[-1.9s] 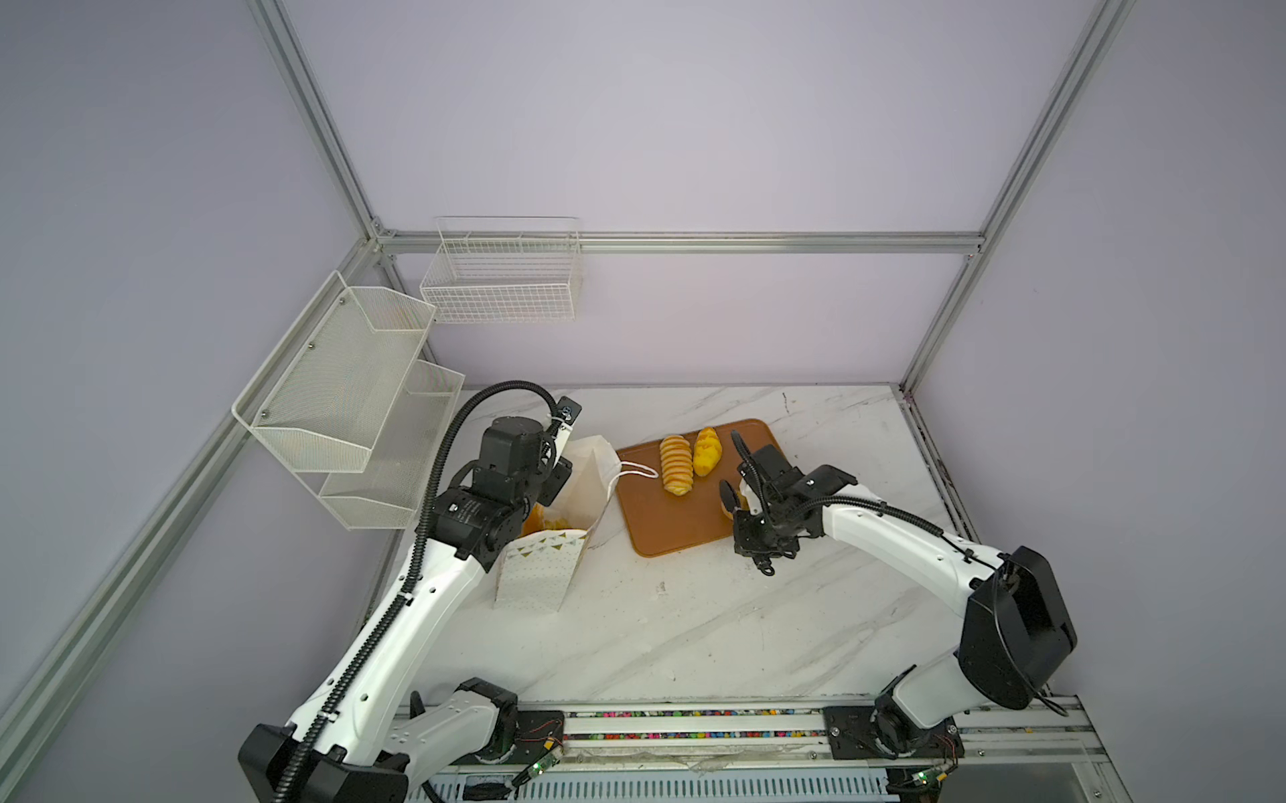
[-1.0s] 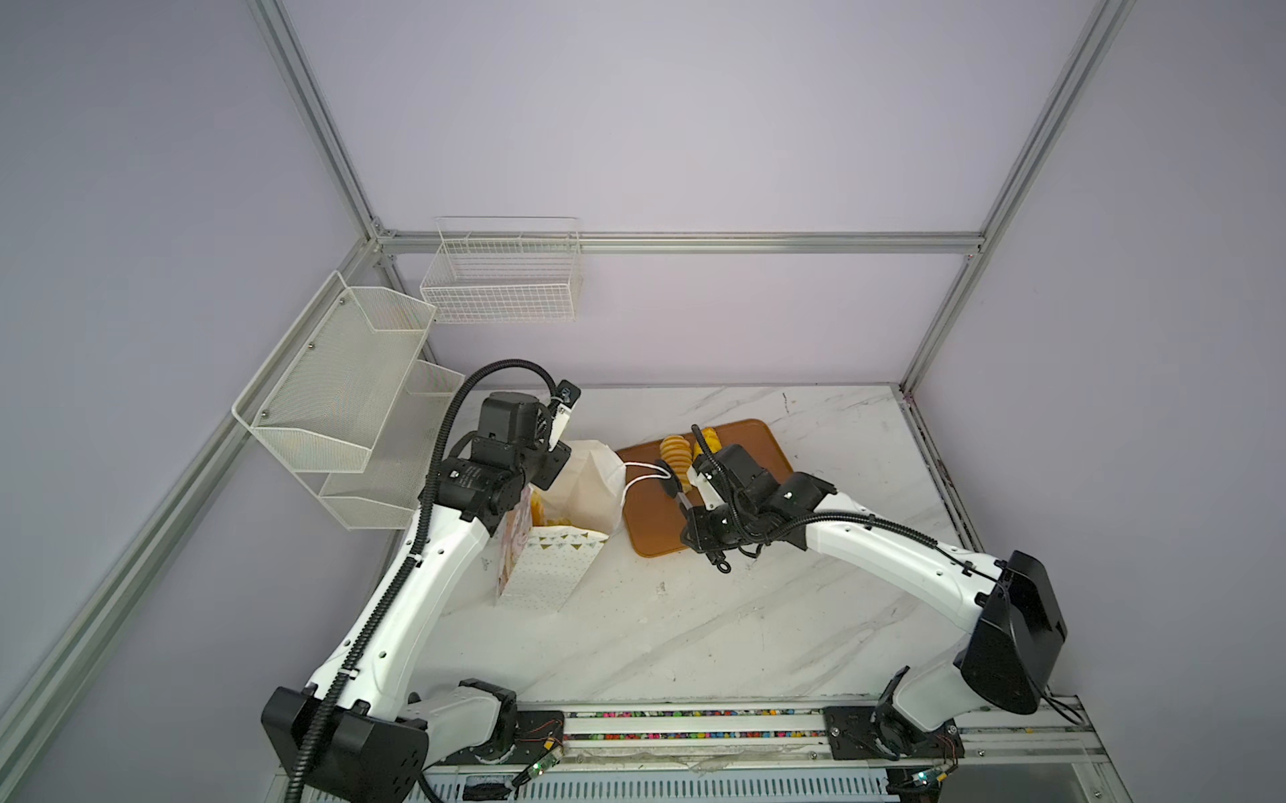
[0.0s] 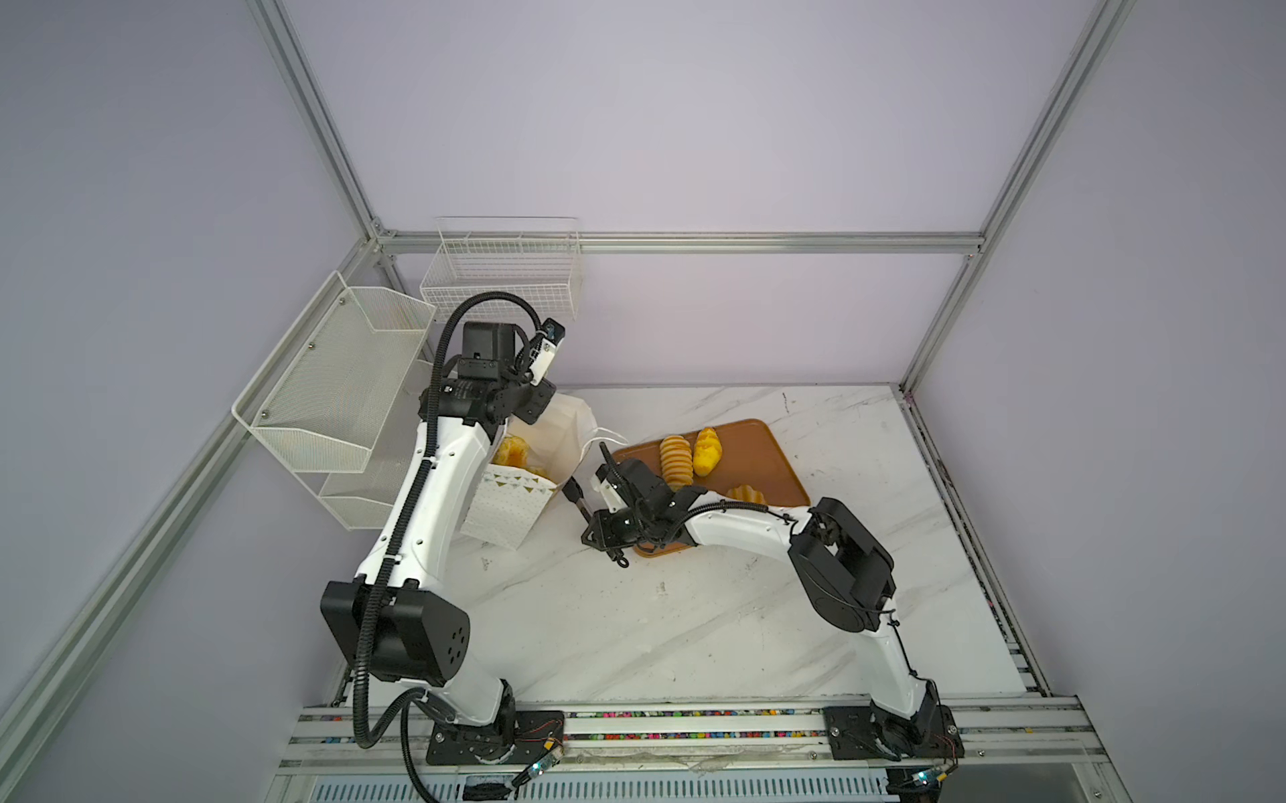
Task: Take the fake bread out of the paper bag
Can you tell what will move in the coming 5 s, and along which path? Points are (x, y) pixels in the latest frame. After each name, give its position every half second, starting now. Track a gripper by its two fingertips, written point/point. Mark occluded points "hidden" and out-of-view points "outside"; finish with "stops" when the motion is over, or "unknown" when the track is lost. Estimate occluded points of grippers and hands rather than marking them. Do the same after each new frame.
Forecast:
paper bag: (526, 472) (515, 470) (493, 471) (491, 464) (502, 460) (521, 459) (541, 458) (552, 461) (561, 464) stops
robot's left gripper: (535, 381)/(536, 382) (522, 403)/(544, 416) (494, 413)/(526, 427) (506, 416)/(542, 431) (535, 429)/(556, 439) (596, 455)/(618, 470) (635, 475)/(656, 493) (641, 478)/(665, 499) (626, 475)/(655, 500) (617, 461)/(649, 490) (534, 442)/(578, 470)
robot's right gripper: (582, 541)/(591, 540) (590, 544)/(599, 543) (589, 545)/(598, 544) (593, 536)/(603, 534) (607, 535)/(616, 533) (619, 549)/(628, 547) (625, 564)/(635, 563) stops

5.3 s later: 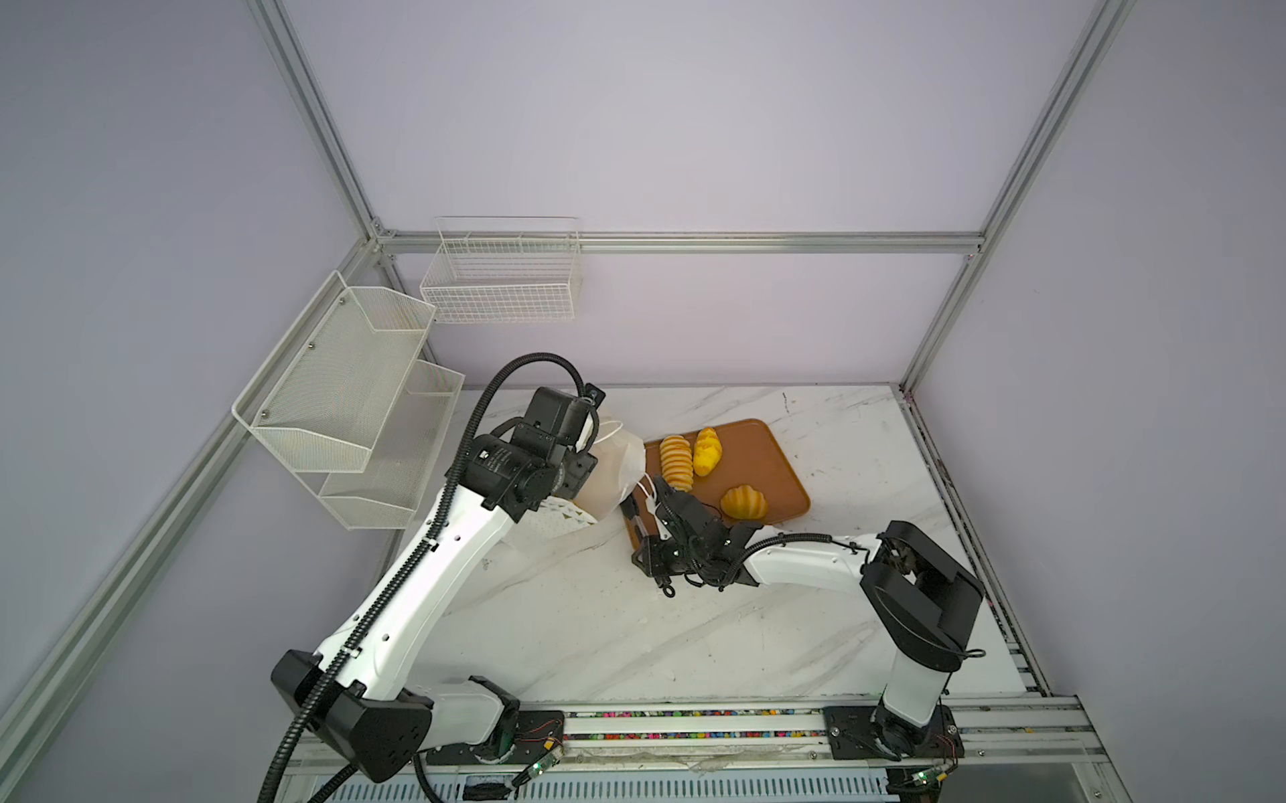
paper bag: (569, 468) (569, 468) (571, 467) (574, 465) (575, 462) (567, 455) (557, 459) (547, 488) (552, 492) stops
robot's left gripper: (540, 438)/(577, 463) (557, 458)/(560, 460) (541, 448)/(543, 449) (543, 449)/(545, 450) (546, 443)/(548, 444) (537, 413)/(538, 415) (525, 434)/(527, 435) (544, 471)/(546, 472) (548, 473)/(550, 474) (554, 475)/(556, 476) (562, 479)/(564, 480)
robot's right gripper: (632, 560)/(642, 560) (637, 557)/(647, 556) (661, 539)/(672, 537) (692, 527)/(704, 525) (672, 524)/(684, 520) (634, 540)/(645, 535) (619, 552)/(629, 548) (620, 567)/(630, 563) (613, 572)/(623, 569) (594, 547)/(604, 548) (576, 532)/(590, 536)

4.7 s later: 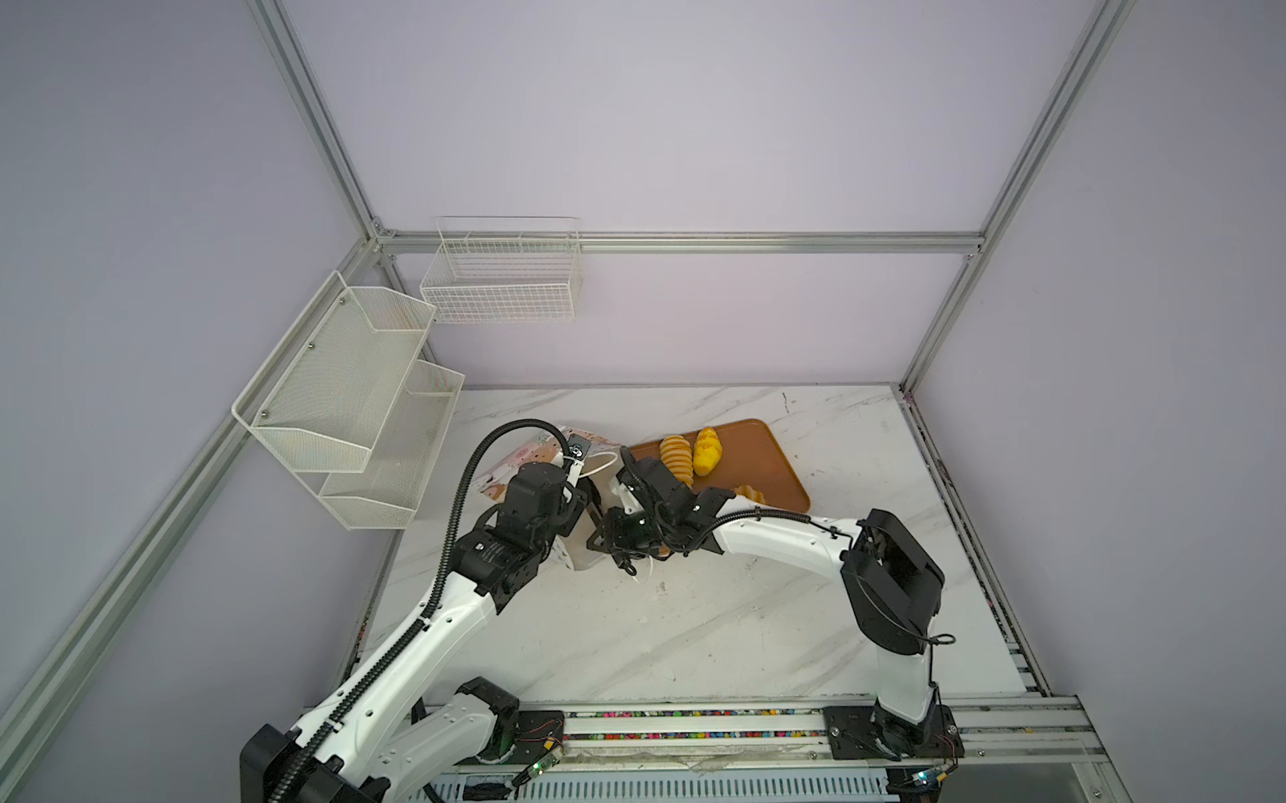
robot's left gripper: (558, 476)/(560, 477) (565, 480)/(567, 481) (570, 482)/(572, 483) (575, 487)/(576, 488) (575, 486)/(577, 486) (574, 486)/(575, 487) (569, 480)/(571, 481) (562, 463)/(564, 464) (550, 449)/(552, 450) stops
robot's right gripper: (587, 545)/(600, 548) (570, 526)/(586, 531) (563, 525)/(579, 531) (556, 519)/(573, 525) (555, 513)/(567, 518) (570, 518)/(578, 522) (585, 517)/(594, 520) (577, 520)/(586, 524) (575, 507)/(584, 511) (573, 484)/(583, 487) (589, 494)/(599, 496)

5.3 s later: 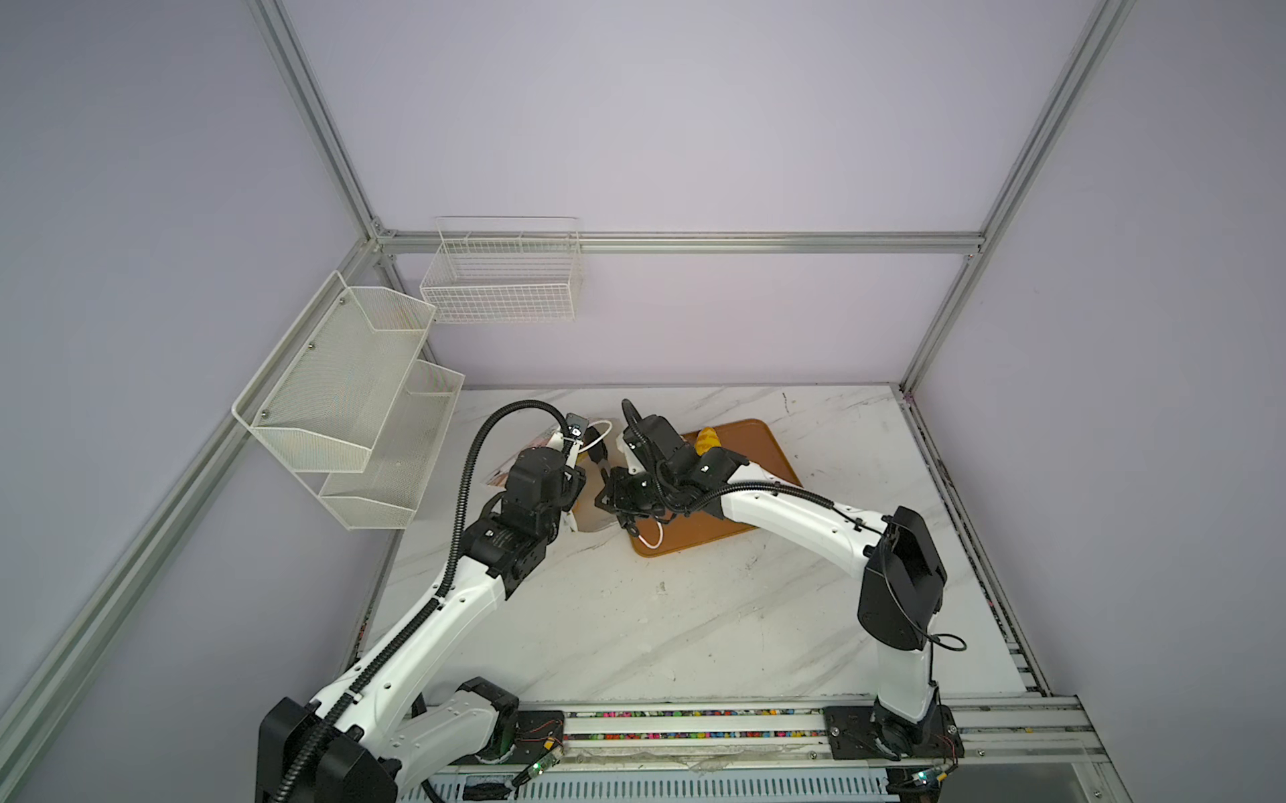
long ridged bread loaf: hidden (593, 436) (593, 438) hidden hidden hidden hidden (593, 433) (603, 427) (626, 415) (695, 383)
robot's right gripper: (596, 503)/(606, 505) (588, 508)/(603, 511) (589, 503)/(611, 511) (579, 501)/(600, 509) (567, 500)/(587, 509) (578, 503)/(587, 507) (599, 494)/(609, 497) (602, 510)/(612, 512) (616, 501)/(626, 502) (648, 497)/(658, 499) (715, 459)/(726, 461)

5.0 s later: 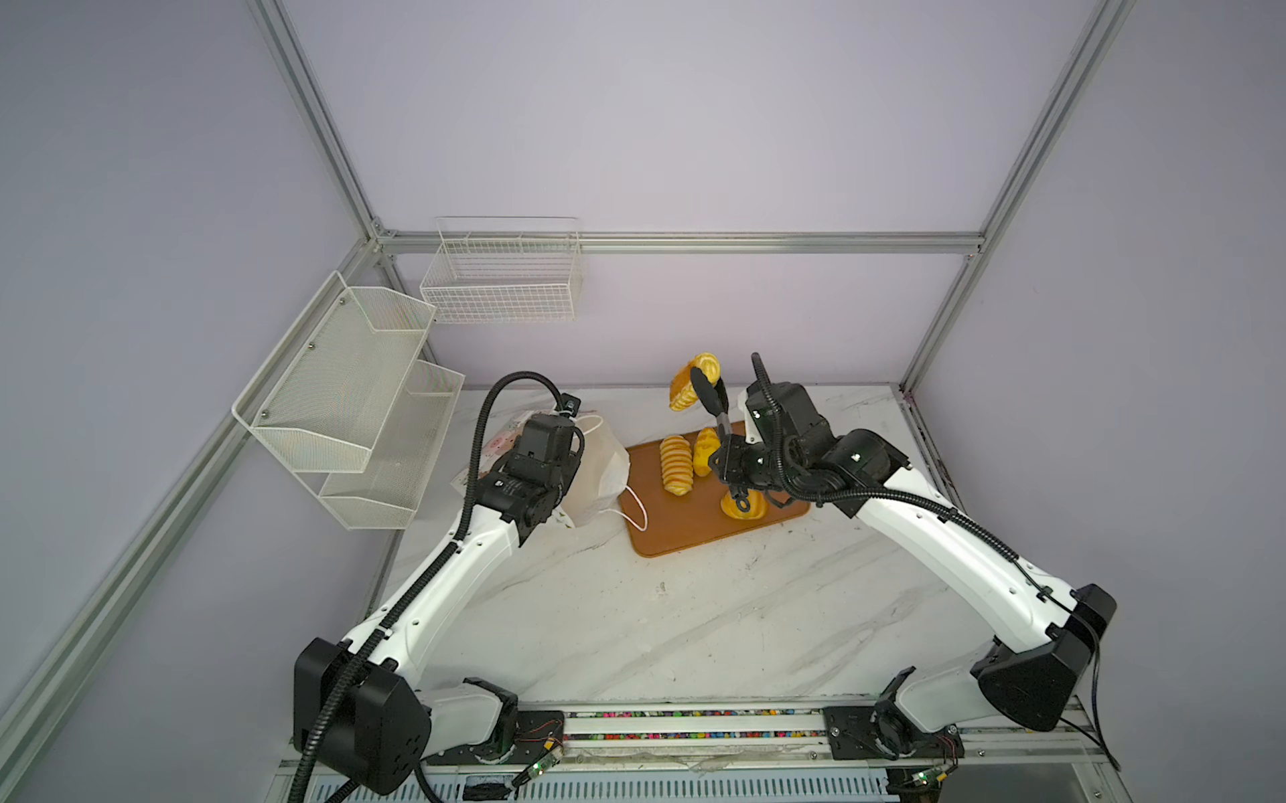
robot's right gripper: (710, 461)/(722, 463) (760, 467)/(772, 468) (782, 490)/(795, 489) (775, 504)/(787, 503) (753, 503)/(764, 502) (743, 501)/(761, 501) (735, 489)/(755, 489) (729, 485)/(753, 486) (734, 490)/(751, 490) (723, 489)/(734, 490) (730, 492)/(740, 492)

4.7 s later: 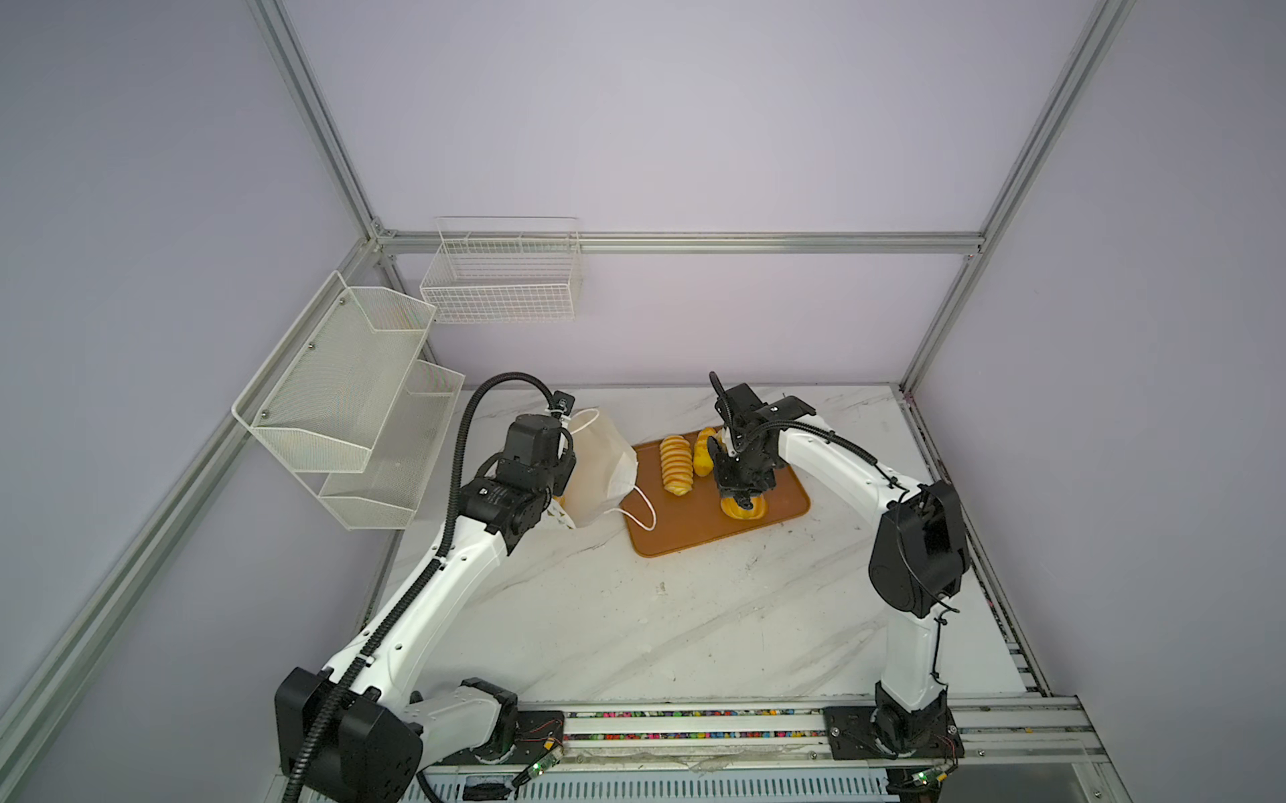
paper bag: (575, 468) (573, 464) (577, 468) (580, 476) (572, 486) (572, 495) stops
robot's left gripper: (541, 445)/(543, 446) (542, 445)/(544, 446) (549, 446)/(551, 447) (563, 453)/(565, 454) (567, 476)/(569, 477) (567, 476)/(569, 477) (572, 478)/(574, 479) (574, 483)/(576, 484) stops
robot's right gripper: (721, 494)/(732, 494) (735, 485)/(746, 486) (725, 473)/(736, 473) (664, 553)/(675, 550) (625, 575)/(636, 573) (594, 572)/(604, 572) (579, 576)/(599, 575) (575, 566)/(600, 564) (597, 570)/(611, 569) (597, 571)/(611, 574) (583, 562)/(598, 570)

